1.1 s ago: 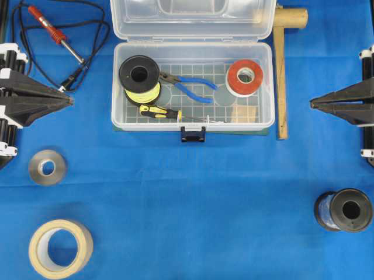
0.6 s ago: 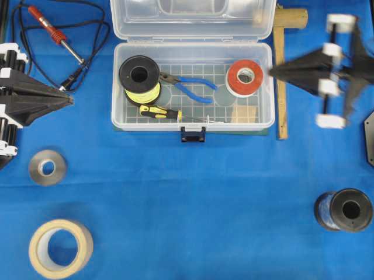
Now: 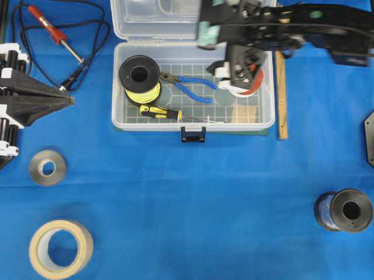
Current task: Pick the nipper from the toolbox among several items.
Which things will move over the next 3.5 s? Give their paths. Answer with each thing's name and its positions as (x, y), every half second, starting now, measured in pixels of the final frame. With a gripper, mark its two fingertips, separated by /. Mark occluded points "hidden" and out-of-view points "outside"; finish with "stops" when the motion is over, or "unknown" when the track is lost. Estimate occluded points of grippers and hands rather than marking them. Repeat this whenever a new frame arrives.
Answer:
blue-handled nipper: (186, 86) (186, 86) (186, 84) (188, 80) (189, 120) (185, 178) (185, 180) (185, 183)
robot's left gripper: (68, 99)/(68, 103) (69, 100)/(68, 103) (70, 94)/(70, 98) (71, 94)/(71, 98) stops
robot's right gripper: (208, 71)/(216, 39) (199, 87)/(206, 60) (197, 82)/(199, 74) (196, 61)/(199, 52) (203, 121)/(203, 111) (196, 181)/(197, 172) (197, 184)/(198, 171) (206, 183)/(209, 147)

